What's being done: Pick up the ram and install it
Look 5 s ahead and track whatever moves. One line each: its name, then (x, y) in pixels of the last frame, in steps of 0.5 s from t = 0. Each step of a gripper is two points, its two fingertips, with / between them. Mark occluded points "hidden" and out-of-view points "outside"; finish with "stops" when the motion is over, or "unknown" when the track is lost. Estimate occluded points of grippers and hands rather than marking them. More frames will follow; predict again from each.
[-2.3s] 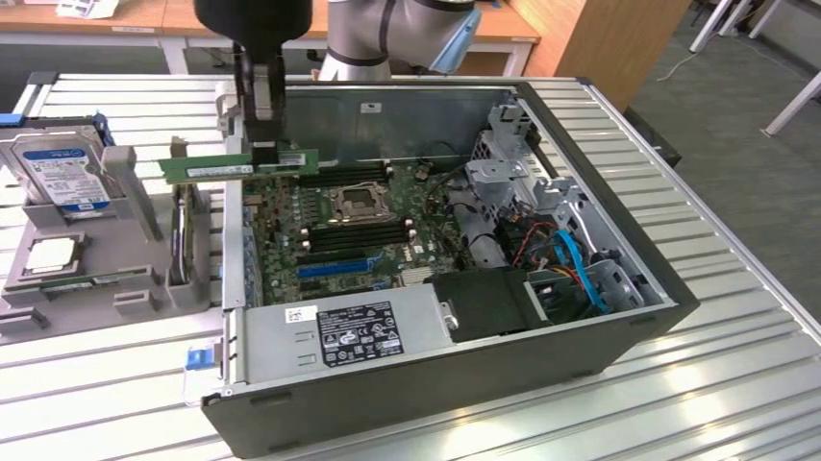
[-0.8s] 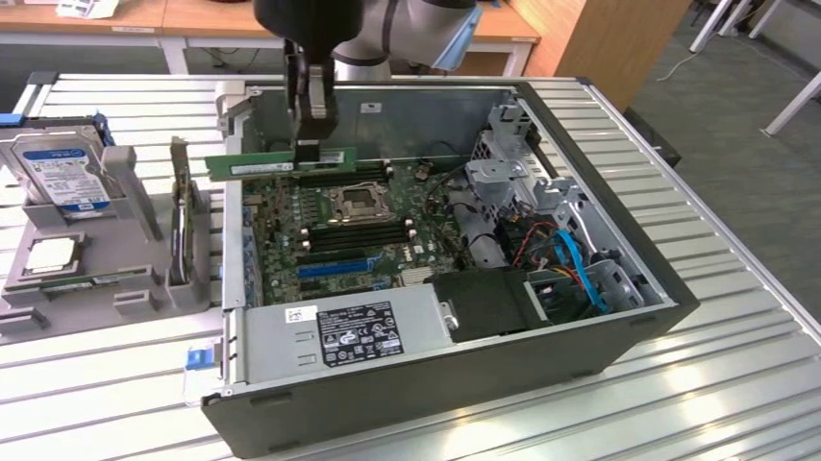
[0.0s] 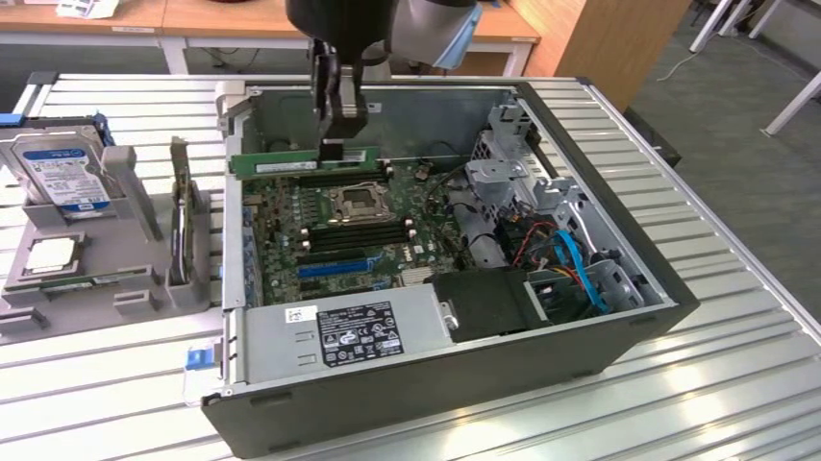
green RAM stick: (305, 163) (318, 162) (330, 162) (342, 161) (354, 161) (365, 161) (375, 160) (377, 160) (377, 159) stops
robot gripper: (331, 160)/(330, 155) (344, 160)/(342, 154) (357, 159)/(354, 154) (369, 158)/(367, 153) (382, 158)/(380, 153) (393, 157)/(391, 152) (402, 156)/(399, 151) (404, 156)/(402, 151) (404, 155)/(401, 150) (403, 152)/(400, 147) (401, 148)/(399, 144)

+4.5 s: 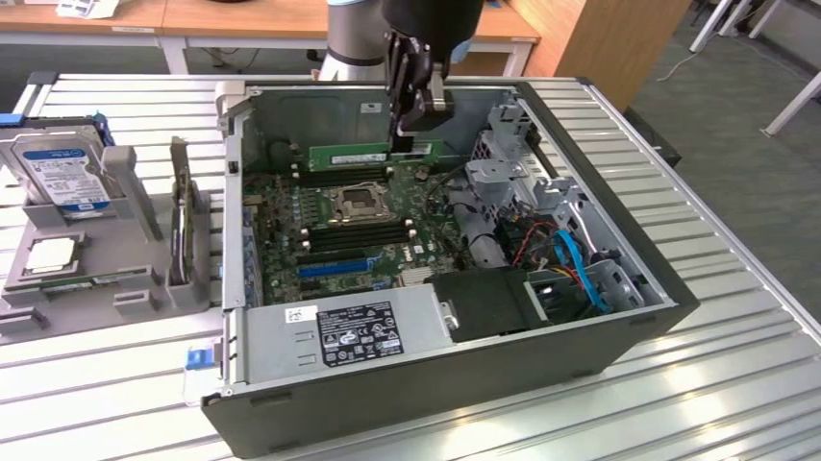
green RAM stick: (376, 156) (375, 153) (374, 150) (373, 146) (373, 143) (372, 141) (371, 138) (371, 137) (371, 137) (370, 139) (370, 144)
robot gripper: (403, 152)/(400, 147) (401, 148)/(399, 144) (400, 145)/(397, 141) (399, 142)/(397, 138) (398, 139)/(396, 136) (397, 137)/(394, 133) (395, 134)/(393, 130) (395, 133)/(393, 129) (395, 133)/(393, 129) (395, 136)/(392, 132) (394, 140)/(391, 137)

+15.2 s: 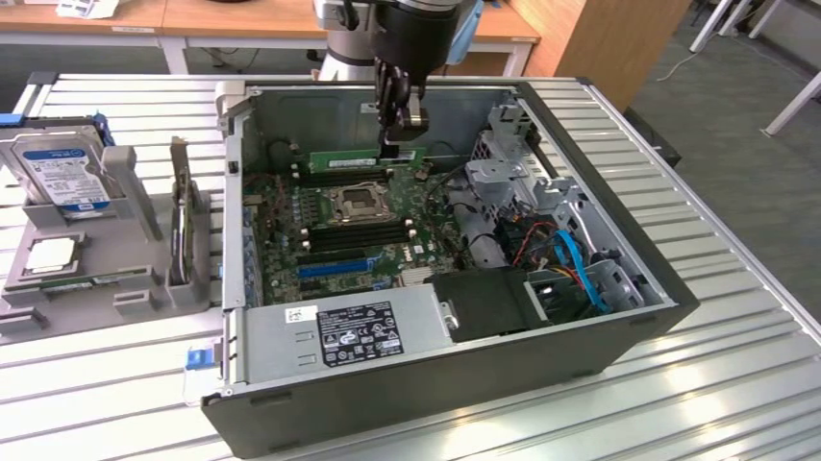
green RAM stick: (368, 161) (367, 162) (367, 165) (367, 168) (366, 170) (366, 172) (365, 175) (365, 177) (364, 179) stops
robot gripper: (390, 158)/(387, 154) (390, 159)/(387, 155) (389, 162)/(387, 158) (389, 165)/(386, 161) (389, 168)/(386, 164) (388, 171)/(386, 167) (387, 173)/(385, 170) (387, 176)/(385, 172) stops

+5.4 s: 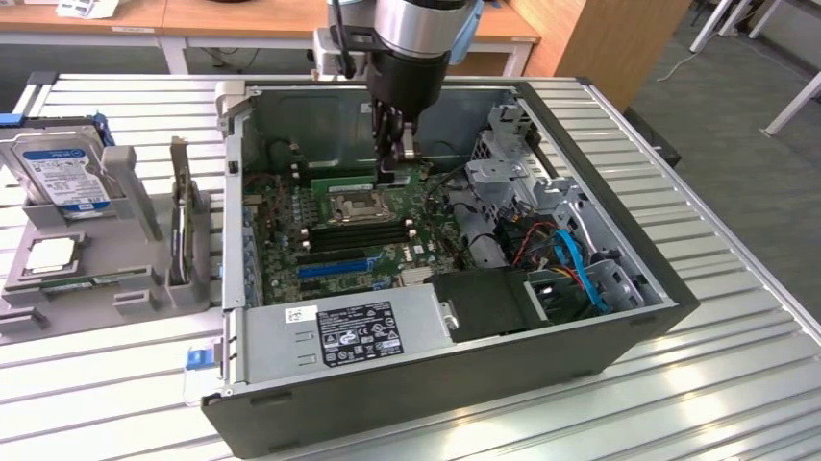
green RAM stick: (364, 186) (364, 188) (363, 190) (363, 193) (363, 195) (363, 198) (363, 200) (363, 202) stops
robot gripper: (386, 183)/(384, 179) (386, 186)/(383, 182) (385, 189)/(382, 185) (385, 191)/(382, 187) (385, 193)/(382, 189) (385, 195)/(382, 191) (384, 197)/(382, 194) (384, 200)/(381, 196) (384, 202)/(381, 198) stops

